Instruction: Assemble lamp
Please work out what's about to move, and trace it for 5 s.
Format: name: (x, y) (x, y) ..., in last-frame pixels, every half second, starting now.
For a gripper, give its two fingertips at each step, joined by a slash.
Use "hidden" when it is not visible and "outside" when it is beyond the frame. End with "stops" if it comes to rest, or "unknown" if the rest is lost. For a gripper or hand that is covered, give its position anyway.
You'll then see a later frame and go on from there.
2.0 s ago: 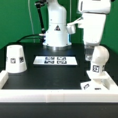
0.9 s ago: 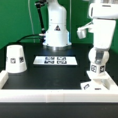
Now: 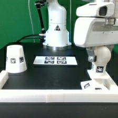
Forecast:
white lamp bulb: (101, 59) (99, 59) (97, 59) stops
gripper: (94, 61)/(105, 59) (90, 61)/(106, 60) (87, 59)/(106, 60) (87, 58)/(105, 61) (91, 57)/(104, 63) (92, 57)/(104, 64) (95, 52)/(114, 58) (96, 49)/(115, 53) (96, 49)/(115, 53) (75, 48)/(94, 49) (44, 49)/(61, 50)

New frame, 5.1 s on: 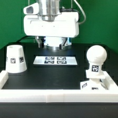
white conical lamp shade: (16, 59) (16, 59) (16, 59) (16, 59) (16, 59) (16, 59) (18, 58) (39, 53) (58, 40) (59, 39) (73, 32)
gripper: (43, 48)/(60, 49) (42, 48)/(60, 50) (23, 44)/(40, 45) (15, 44)/(32, 44) (15, 48)/(31, 49) (19, 51)/(29, 51) (27, 51)/(28, 51) (45, 48)/(46, 48) (66, 32)/(67, 32) (68, 29)/(69, 29) (82, 23)/(83, 22)

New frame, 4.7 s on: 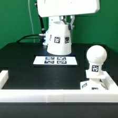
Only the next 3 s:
white lamp base: (94, 83) (94, 83) (94, 83) (94, 83) (94, 83) (90, 81) (85, 80)
white conical lamp shade: (60, 39) (82, 28) (88, 36) (94, 44) (96, 52) (92, 57) (87, 59)
gripper: (69, 29)/(70, 29) (90, 18)/(91, 18) (107, 13)/(108, 13) (110, 27)/(112, 27) (108, 40)/(109, 40) (107, 46)/(109, 46) (94, 44)/(116, 43)

